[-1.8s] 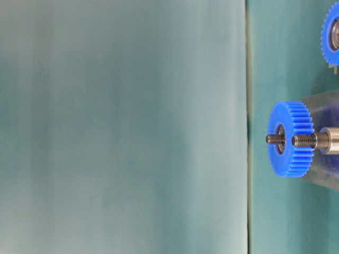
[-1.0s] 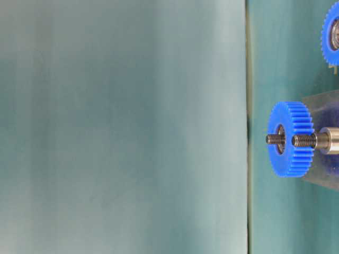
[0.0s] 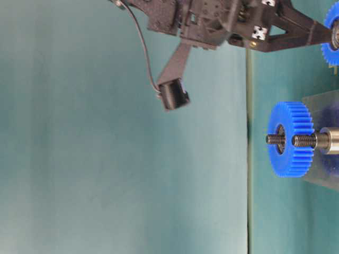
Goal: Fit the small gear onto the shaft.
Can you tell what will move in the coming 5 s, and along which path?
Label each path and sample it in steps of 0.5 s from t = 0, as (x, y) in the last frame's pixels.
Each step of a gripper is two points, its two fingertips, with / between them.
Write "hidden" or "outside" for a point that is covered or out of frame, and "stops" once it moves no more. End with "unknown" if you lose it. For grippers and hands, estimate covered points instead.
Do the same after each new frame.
small blue gear: (338, 33) (338, 33) (297, 61) (255, 89) (271, 119) (295, 142) (295, 141) (297, 142) (305, 141) (309, 141) (311, 141)
robot's right gripper: (327, 33)/(301, 34) outside/(316, 31) (327, 27)/(316, 28) (237, 80)/(233, 80) (261, 130)/(254, 127) (279, 133)/(270, 130) (279, 134)/(271, 130) (281, 137)/(268, 129) (244, 154)/(241, 150) (271, 150)/(271, 150) (292, 78)/(292, 78)

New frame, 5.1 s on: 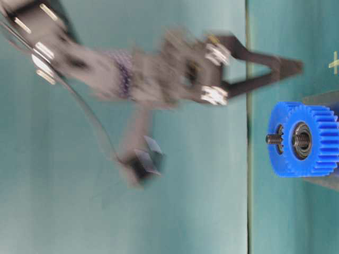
small blue gear: (311, 141) (311, 141) (315, 141) (319, 141) stops
robot's right gripper: (289, 66)/(289, 66) (262, 127)/(262, 127) (280, 130)/(280, 130) (297, 56)/(297, 56) (267, 127)/(267, 127) (295, 110)/(295, 110) (280, 30)/(280, 30) (211, 38)/(211, 38) (211, 36)/(211, 36) (248, 40)/(248, 40) (251, 52)/(251, 52)

